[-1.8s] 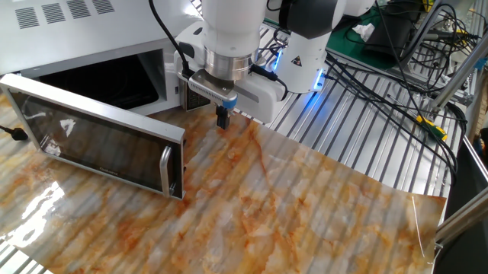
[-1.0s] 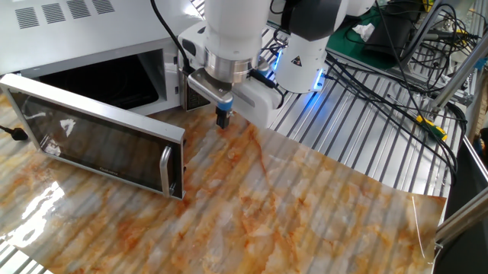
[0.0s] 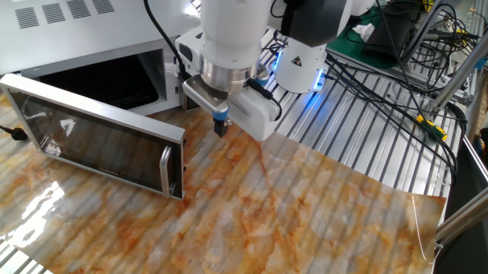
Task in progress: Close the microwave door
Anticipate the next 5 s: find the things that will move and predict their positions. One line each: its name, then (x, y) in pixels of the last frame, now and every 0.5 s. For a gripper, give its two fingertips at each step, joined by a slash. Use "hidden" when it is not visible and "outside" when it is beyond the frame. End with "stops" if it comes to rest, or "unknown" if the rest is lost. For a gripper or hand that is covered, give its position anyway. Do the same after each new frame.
gripper: (221, 131)/(221, 131) (216, 137)/(216, 137) (216, 138)/(216, 138) (216, 139)/(216, 139) (218, 139)/(218, 139) (214, 146)/(214, 146) (205, 153)/(205, 153) (184, 165)/(184, 165) (145, 174)/(145, 174) (140, 171)/(140, 171) (148, 163)/(148, 163)

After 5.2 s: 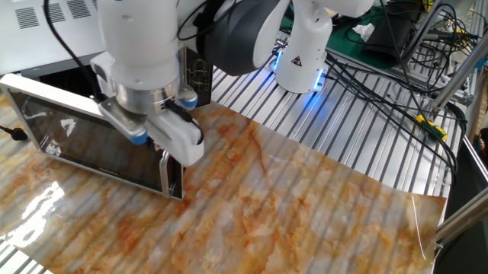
microwave door: (99, 139) (99, 139) (102, 134) (102, 134) (102, 134) (102, 134) (103, 132) (104, 129) (105, 126) (105, 123) (106, 119)
gripper: (153, 159)/(153, 159) (160, 153)/(160, 153) (166, 146)/(166, 146) (166, 145)/(166, 145) (166, 145)/(166, 145) (166, 144)/(166, 144) (168, 143)/(168, 143) (181, 136)/(181, 136) (181, 132)/(181, 132) (168, 118)/(168, 118) (168, 114)/(168, 114)

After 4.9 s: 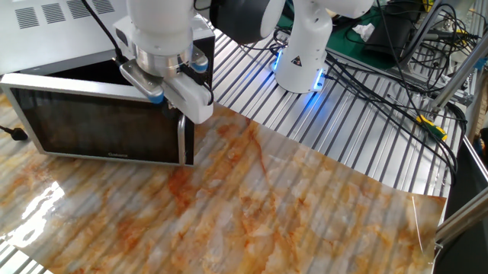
microwave door: (106, 120) (106, 116) (106, 114) (106, 110) (106, 109) (106, 109) (106, 109) (106, 108) (105, 107) (105, 105) (104, 101)
gripper: (168, 115)/(168, 115) (167, 110)/(167, 110) (168, 105)/(168, 105) (170, 99)/(170, 99) (172, 95)/(172, 95) (172, 94)/(172, 94) (172, 94)/(172, 94) (175, 91)/(175, 91) (181, 86)/(181, 86) (178, 83)/(178, 83) (167, 74)/(167, 74)

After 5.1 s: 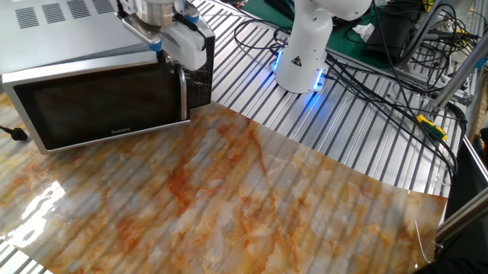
gripper: (166, 71)/(166, 71) (164, 67)/(164, 67) (166, 65)/(166, 65) (167, 64)/(167, 64) (166, 63)/(166, 63) (164, 61)/(164, 61) (165, 62)/(165, 62) (169, 64)/(169, 64) (180, 77)/(180, 77) (180, 81)/(180, 81) (180, 81)/(180, 81)

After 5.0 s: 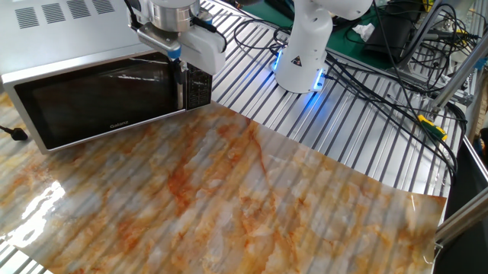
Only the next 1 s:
gripper: (180, 81)/(180, 81) (180, 82)/(180, 82) (198, 88)/(198, 88)

